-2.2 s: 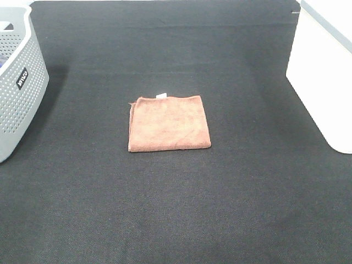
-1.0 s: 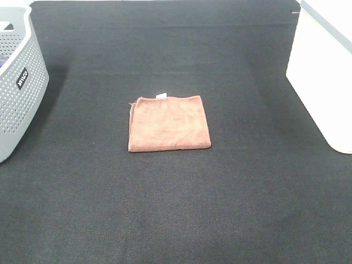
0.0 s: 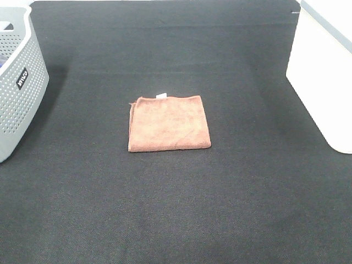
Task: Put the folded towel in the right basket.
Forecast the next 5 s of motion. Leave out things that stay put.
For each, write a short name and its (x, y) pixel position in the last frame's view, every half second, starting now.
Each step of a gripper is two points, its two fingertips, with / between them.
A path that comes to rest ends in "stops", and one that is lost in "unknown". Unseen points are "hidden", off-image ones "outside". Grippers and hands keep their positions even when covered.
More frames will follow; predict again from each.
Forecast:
black robot gripper: outside outside outside outside outside outside (281, 32)/(320, 32) (222, 61)/(261, 60) (205, 82)/(239, 84) (188, 103)/(217, 109) (182, 112)/(200, 116)

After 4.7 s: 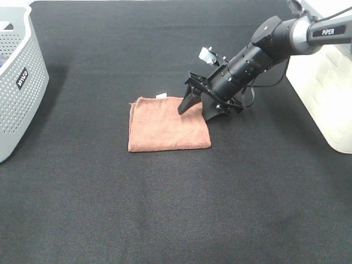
folded orange towel: (169, 124) (168, 123) (193, 90) (237, 34) (320, 7) (343, 17) hidden hidden hidden hidden hidden
black robot gripper: (180, 113)/(206, 120) (185, 110)/(194, 112) (198, 70)/(201, 70) outside outside outside outside outside outside outside outside

